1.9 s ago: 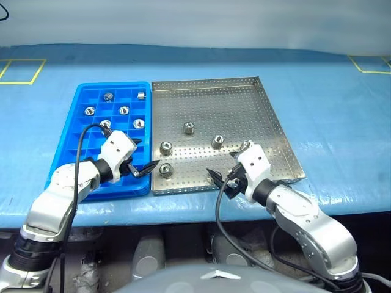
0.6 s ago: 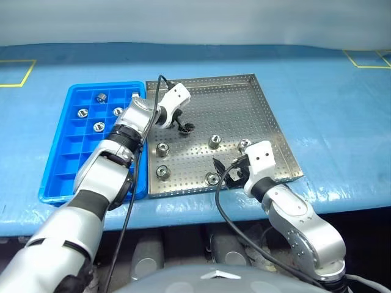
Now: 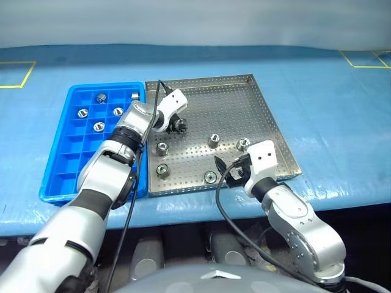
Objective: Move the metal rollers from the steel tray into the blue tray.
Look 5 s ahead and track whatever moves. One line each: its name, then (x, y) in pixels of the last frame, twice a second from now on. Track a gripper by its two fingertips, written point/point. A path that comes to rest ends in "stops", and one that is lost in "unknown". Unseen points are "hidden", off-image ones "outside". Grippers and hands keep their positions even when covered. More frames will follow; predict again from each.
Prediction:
metal roller: (181, 125) (167, 103) (99, 114) hidden hidden (73, 148) (71, 149) (70, 151) (71, 149) hidden hidden
metal roller: (214, 140) (211, 141) (224, 143) (228, 143) (226, 143) (216, 141) (211, 140) (208, 133) (173, 104) (120, 119) (108, 136)
metal roller: (210, 178) (209, 178) (219, 178) (223, 177) (222, 176) (212, 177) (209, 176) (208, 176) (209, 176) hidden hidden
metal roller: (162, 149) (160, 150) (173, 147) (176, 146) (175, 146) (165, 148) hidden hidden (160, 149) (172, 147) (178, 145)
metal roller: (162, 171) (161, 171) (172, 168) (175, 167) (174, 167) (165, 169) (162, 170) (161, 171) (161, 170) (172, 168) (177, 167)
metal roller: (243, 145) (241, 144) (254, 148) (259, 149) (257, 149) (245, 145) (240, 143) (239, 142) hidden (257, 149) (260, 150)
left gripper: (180, 120)/(186, 128) (166, 96)/(174, 107) (98, 111)/(109, 117) (92, 118)/(108, 125) (118, 110)/(140, 122) (191, 103)/(207, 123) (211, 125)/(221, 142) (206, 126)/(215, 137) (172, 98)/(181, 107) (116, 115)/(128, 121) (103, 133)/(116, 139)
right gripper: (214, 156)/(243, 150) (212, 156)/(240, 149) (198, 156)/(224, 145) (198, 156)/(224, 145) (204, 156)/(231, 146) (215, 155)/(242, 146) (218, 155)/(246, 146) (217, 155)/(244, 145) (195, 154)/(220, 139) (161, 162)/(180, 139) (151, 167)/(169, 143)

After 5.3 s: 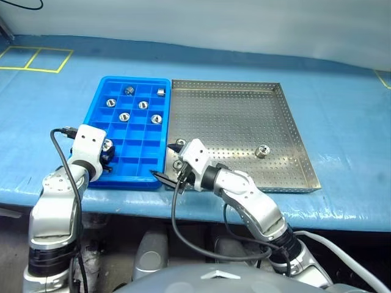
metal roller: hidden hidden hidden hidden (74, 148) (69, 151) (62, 157) (57, 160) (64, 154) (87, 141) (114, 128)
metal roller: (107, 146) (108, 148) (106, 154) (101, 156) (97, 158) (91, 162) (84, 166) (80, 169) hidden hidden (131, 142)
metal roller: hidden hidden (218, 178) (215, 177) (211, 176) (208, 175) (206, 172) (208, 167) (184, 136) (127, 134) (73, 162)
metal roller: (181, 145) (178, 145) (172, 146) (167, 147) (163, 148) (161, 148) hidden hidden (160, 148) (173, 147) (193, 145)
metal roller: (178, 167) (176, 167) (171, 168) (167, 169) (163, 170) (159, 171) (155, 173) (153, 174) (158, 171) (173, 168) (190, 165)
metal roller: (262, 151) (259, 150) (254, 148) (249, 146) (244, 144) (239, 142) (232, 140) (228, 138) hidden hidden (276, 157)
left gripper: (101, 143)/(114, 148) (128, 117)/(147, 129) (174, 102)/(191, 122) (189, 125)/(193, 146) (205, 148)/(195, 170) (216, 160)/(199, 181) (215, 164)/(202, 180) (217, 163)/(208, 176) (191, 129)/(191, 143) (129, 127)/(139, 136) (69, 157)/(87, 156)
right gripper: (150, 170)/(167, 145) (166, 167)/(185, 146) (192, 164)/(215, 147) (205, 161)/(230, 147) (217, 159)/(244, 148) (224, 157)/(252, 149) (227, 157)/(256, 150) (230, 157)/(259, 150) (211, 150)/(238, 140) (163, 162)/(184, 141) (111, 190)/(126, 157)

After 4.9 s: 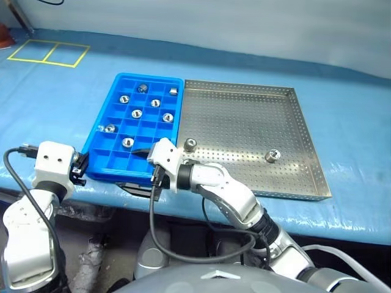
metal roller: (111, 129) (114, 128) (113, 128) (108, 130) hidden (102, 132) (102, 132) (101, 132) (100, 133) (103, 132) (107, 130)
metal roller: (128, 143) (131, 142) (129, 142) (123, 145) (119, 146) (117, 147) (116, 147) (116, 147) (115, 148) (118, 147) (123, 145)
metal roller: (74, 157) (79, 157) (89, 154) (98, 158) hidden (93, 162) (93, 162) (93, 162) (92, 164) (94, 162) (97, 160)
metal roller: (190, 145) (193, 145) (192, 145) (187, 145) (185, 145) (185, 144) (187, 143) (188, 141) (179, 119) (152, 120) (151, 121)
left gripper: (71, 153)/(88, 153) (75, 153)/(93, 152) (84, 149)/(101, 149) (99, 141)/(120, 144) (120, 132)/(148, 143) (141, 147)/(165, 162) (145, 151)/(168, 168) (149, 156)/(170, 173) (138, 157)/(161, 173) (128, 162)/(152, 176) (116, 161)/(143, 173)
right gripper: (116, 184)/(131, 153) (116, 187)/(131, 156) (122, 183)/(137, 153) (135, 168)/(151, 140) (155, 147)/(173, 124) (169, 144)/(187, 127) (176, 145)/(190, 130) (183, 146)/(194, 134) (172, 123)/(185, 114) (147, 126)/(158, 115) (146, 126)/(157, 115)

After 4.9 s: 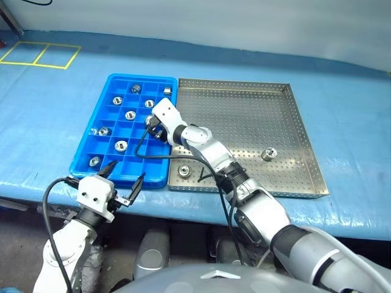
metal roller: (104, 131) (115, 127) (121, 124) (112, 128) (96, 135) (94, 137) (96, 136) (96, 136) (96, 136) (96, 136) (102, 132)
metal roller: (121, 146) (130, 142) (135, 140) (127, 144) (113, 150) (111, 151) (113, 150) (113, 150) (113, 150) (113, 150) (119, 147)
metal roller: (95, 161) (104, 156) (110, 153) (102, 157) (88, 166) (85, 168) (87, 167) (87, 167) (87, 167) (87, 167) (93, 163)
metal roller: (151, 121) (150, 119) (157, 123) (151, 130) (136, 134) (134, 135) (136, 134) (136, 134) (136, 134) (136, 134) (141, 133)
metal roller: (185, 171) (191, 167) (197, 166) (190, 168) (179, 169) (178, 166) (177, 165) (176, 169) (178, 164) (179, 134) (155, 129)
metal roller: (269, 154) (279, 159) (284, 162) (277, 158) (263, 151) (260, 149) (261, 150) (261, 150) (261, 150) (261, 150) (268, 153)
left gripper: (117, 161)/(145, 173) (109, 163)/(138, 173) (114, 158)/(143, 169) (129, 148)/(155, 162) (140, 148)/(163, 163) (138, 154)/(160, 169) (134, 155)/(156, 170) (137, 153)/(159, 169) (134, 156)/(157, 170) (129, 156)/(153, 170) (119, 157)/(144, 170)
right gripper: (146, 127)/(157, 116) (145, 124)/(156, 114) (147, 123)/(163, 112) (169, 127)/(184, 113) (195, 162)/(206, 148) (176, 175)/(186, 159) (170, 178)/(182, 156) (169, 176)/(183, 159) (171, 169)/(183, 157) (172, 139)/(185, 127) (149, 135)/(162, 123)

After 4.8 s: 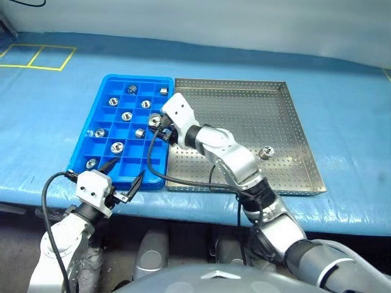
metal roller: (101, 133) (104, 131) (104, 131) (90, 139) (85, 142) (82, 143) (89, 139) (104, 132) (119, 125) (126, 123) (129, 121)
metal roller: (117, 148) (120, 146) (120, 146) (108, 153) (103, 155) (101, 156) (107, 153) (120, 146) (133, 141) (140, 139) (143, 138)
metal roller: (92, 164) (95, 162) (95, 162) (82, 171) (78, 174) (76, 175) hidden hidden (108, 154) (114, 150) (117, 149)
metal roller: (140, 133) (143, 132) (143, 132) (130, 137) (126, 138) (124, 139) (130, 137) (143, 132) (156, 129) (163, 128) (166, 128)
metal roller: (155, 121) (155, 141) (159, 149) (146, 152) hidden hidden (149, 151) (158, 149) (169, 146) (175, 145) (178, 145)
metal roller: (266, 153) (269, 154) (269, 154) (257, 147) (254, 147) (249, 141) (197, 131) (146, 143) (133, 158) (144, 158) (151, 159)
left gripper: (119, 157)/(144, 171) (118, 156)/(144, 168) (125, 150)/(150, 165) (158, 139)/(178, 159) (165, 143)/(184, 163) (160, 145)/(180, 163) (131, 147)/(155, 162) (102, 156)/(130, 168) (91, 162)/(122, 172) (96, 158)/(127, 168) (95, 150)/(126, 162)
right gripper: (148, 127)/(162, 115) (149, 146)/(162, 136) (160, 141)/(177, 127) (237, 134)/(258, 129) (241, 144)/(259, 138) (241, 143)/(256, 136) (190, 136)/(204, 127) (141, 150)/(154, 138) (128, 166)/(141, 152) (138, 164)/(152, 151) (156, 156)/(171, 142)

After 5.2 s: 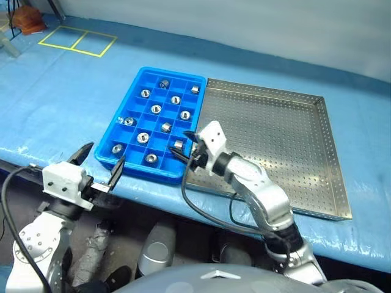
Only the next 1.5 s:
metal roller: (129, 121) (121, 125) hidden (95, 136)
metal roller: (143, 138) (135, 140) hidden (111, 150)
metal roller: (117, 149) hidden (95, 161) (86, 167)
metal roller: (166, 128) (158, 129) (144, 132) hidden
metal roller: (178, 145) (171, 146) (159, 149) (150, 151)
left gripper: (93, 142)/(125, 156) (121, 121)/(147, 137) (139, 120)/(164, 135) (156, 123)/(178, 140)
right gripper: (168, 146)/(184, 132) (216, 143)/(236, 137) (235, 144)/(258, 141) (228, 151)/(250, 144)

